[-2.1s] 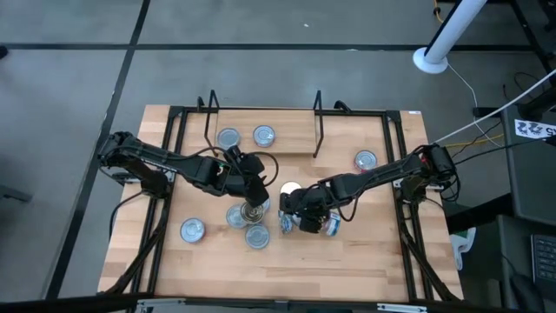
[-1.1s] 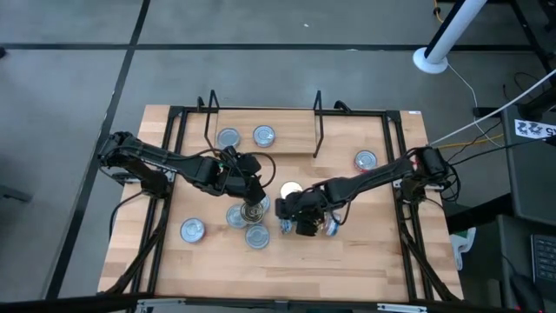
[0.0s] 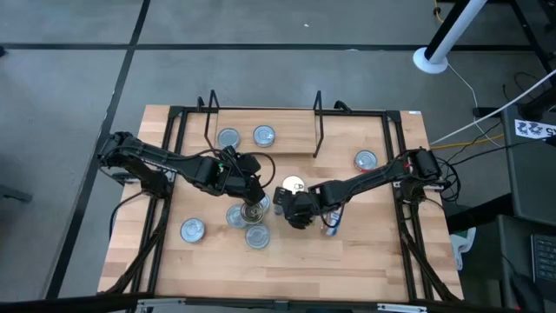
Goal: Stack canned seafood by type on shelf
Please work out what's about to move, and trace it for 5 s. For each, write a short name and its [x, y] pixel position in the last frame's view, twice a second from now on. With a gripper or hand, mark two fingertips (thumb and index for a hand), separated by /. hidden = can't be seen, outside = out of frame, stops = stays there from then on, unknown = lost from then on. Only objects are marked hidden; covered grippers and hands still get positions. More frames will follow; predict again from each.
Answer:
silver-topped can with blue label: [282, 206] [283, 190] [286, 151] [284, 147] [282, 142] [281, 138] stops
human hand: outside outside outside outside outside outside [298, 309]/[301, 303] [299, 306]/[303, 301] [302, 303]/[308, 299] [304, 304]/[311, 299] [307, 308]/[313, 303]
robot's right gripper: [288, 202]/[282, 200] [289, 186]/[283, 184] [292, 150]/[288, 145] [287, 141]/[284, 135] [287, 140]/[284, 134] [286, 137]/[284, 131] [284, 136]/[282, 130] [284, 138]/[281, 128] [289, 132]/[286, 120] [293, 127]/[289, 116] [295, 123]/[292, 112]

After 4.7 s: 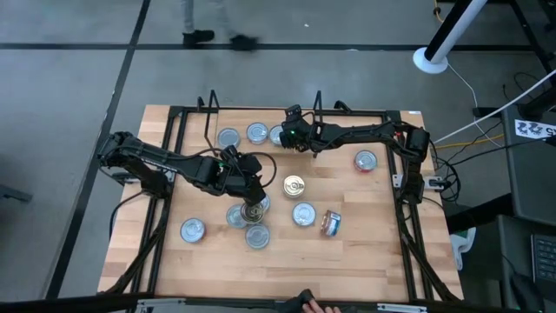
robot's left gripper: [252, 162]/[261, 176] [252, 162]/[261, 176] [252, 185]/[259, 198] [247, 199]/[253, 212] [244, 206]/[250, 217] [242, 202]/[250, 213] [243, 198]/[251, 206] [243, 198]/[249, 205] [241, 199]/[247, 206] [242, 200]/[248, 207] [244, 203]/[247, 207]
robot's right gripper: [293, 127]/[289, 116] [293, 121]/[291, 110] [296, 123]/[296, 110] [319, 133]/[322, 117] [315, 178]/[312, 163] [306, 203]/[300, 188] [299, 209]/[293, 196] [292, 214]/[285, 201] stops

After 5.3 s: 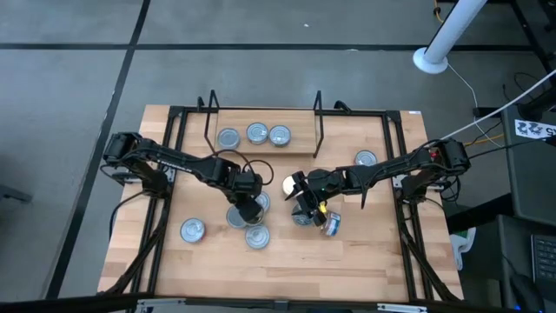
gold-lidded can with blue label: [252, 213] [255, 213] [263, 205] [266, 202] [266, 202] [266, 202] [266, 202] [263, 203] stops
robot's left gripper: [245, 204]/[246, 205] [250, 203]/[250, 203] [254, 195]/[254, 195] [259, 191]/[259, 191] [259, 192]/[259, 192] [259, 192]/[259, 192] [259, 193]/[259, 193] [255, 197]/[255, 197] stops
robot's right gripper: [292, 214]/[285, 201] [291, 214]/[285, 200] [290, 205]/[285, 191] [292, 210]/[285, 197] [285, 216]/[279, 206] [279, 209]/[273, 201] [277, 210]/[272, 203] [276, 207]/[271, 200] [277, 215]/[271, 209] [277, 216]/[272, 208] [278, 234]/[272, 223]

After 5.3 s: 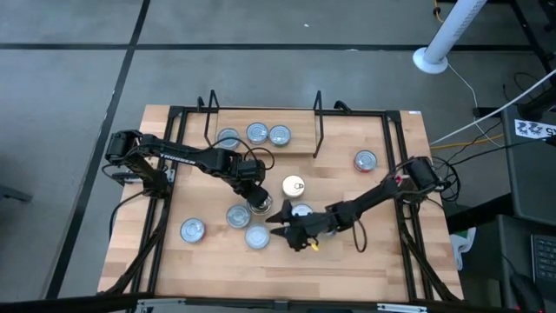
gold-lidded can with blue label: [260, 203] [260, 203] [260, 203] [260, 204] [261, 205] [262, 195] [263, 181] [264, 168] [277, 129] [283, 125] [281, 129]
robot's left gripper: [252, 195]/[252, 195] [252, 195]/[252, 195] [254, 197]/[254, 197] [251, 198]/[251, 198] [254, 198]/[254, 198] [252, 198]/[252, 199] [248, 188]/[248, 188] [247, 171]/[247, 171] [247, 164]/[247, 164] [264, 156]/[264, 156] [270, 139]/[272, 149]
robot's right gripper: [270, 231]/[266, 221] [267, 218]/[263, 211] [269, 213]/[264, 208] [269, 214]/[264, 208] [268, 211]/[264, 206] [267, 212]/[264, 207] [266, 207]/[264, 201] [267, 174]/[267, 167] [277, 134]/[278, 125] [284, 132]/[284, 123] [285, 135]/[284, 126]

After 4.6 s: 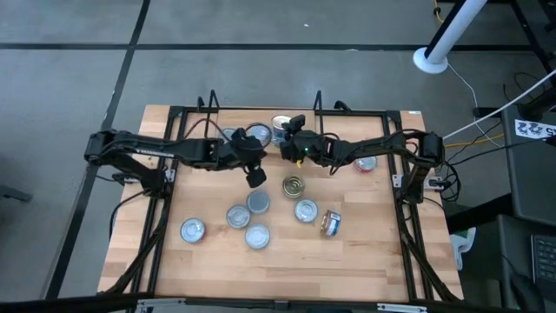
robot's left gripper: [266, 154]/[267, 155] [271, 136]/[273, 147] [273, 134]/[273, 148] [275, 130]/[276, 143] [275, 130]/[275, 144] [272, 128]/[272, 141] [272, 131]/[272, 140] [273, 131]/[273, 140] [271, 128]/[272, 138] [268, 121]/[270, 131] [278, 116]/[279, 126]
robot's right gripper: [284, 133]/[283, 124] [284, 135]/[284, 126] [284, 136]/[283, 127] [283, 138]/[282, 129] [280, 140]/[280, 131] [278, 142]/[278, 132] [279, 142]/[278, 133] [279, 142]/[279, 130] [282, 141]/[282, 126] [285, 149]/[284, 134] [303, 156]/[304, 138]

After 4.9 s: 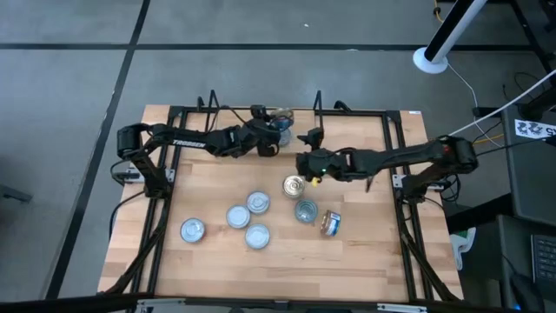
gold-lidded can with blue label: [281, 118] [293, 119] [298, 118] [299, 122] [300, 124] [301, 125] [304, 130] [302, 132] stops
human hand: outside outside [261, 309]/[258, 296] [263, 309]/[259, 298] [265, 310]/[260, 299] [266, 310]/[261, 299] [267, 311]/[264, 307] [264, 311]/[261, 307] [263, 311]/[259, 304] [262, 311]/[258, 305] outside
robot's left gripper: [275, 116]/[277, 126] [285, 118]/[287, 128] [297, 114]/[298, 124] [293, 120]/[294, 130] [295, 123]/[296, 133] [296, 123]/[295, 133] [299, 127]/[299, 137] [296, 130]/[296, 140] [293, 128]/[292, 137] [293, 128]/[292, 141] [292, 133]/[292, 147]
robot's right gripper: [297, 153]/[298, 136] [307, 166]/[307, 147] [307, 171]/[306, 152] [306, 176]/[304, 157] stops

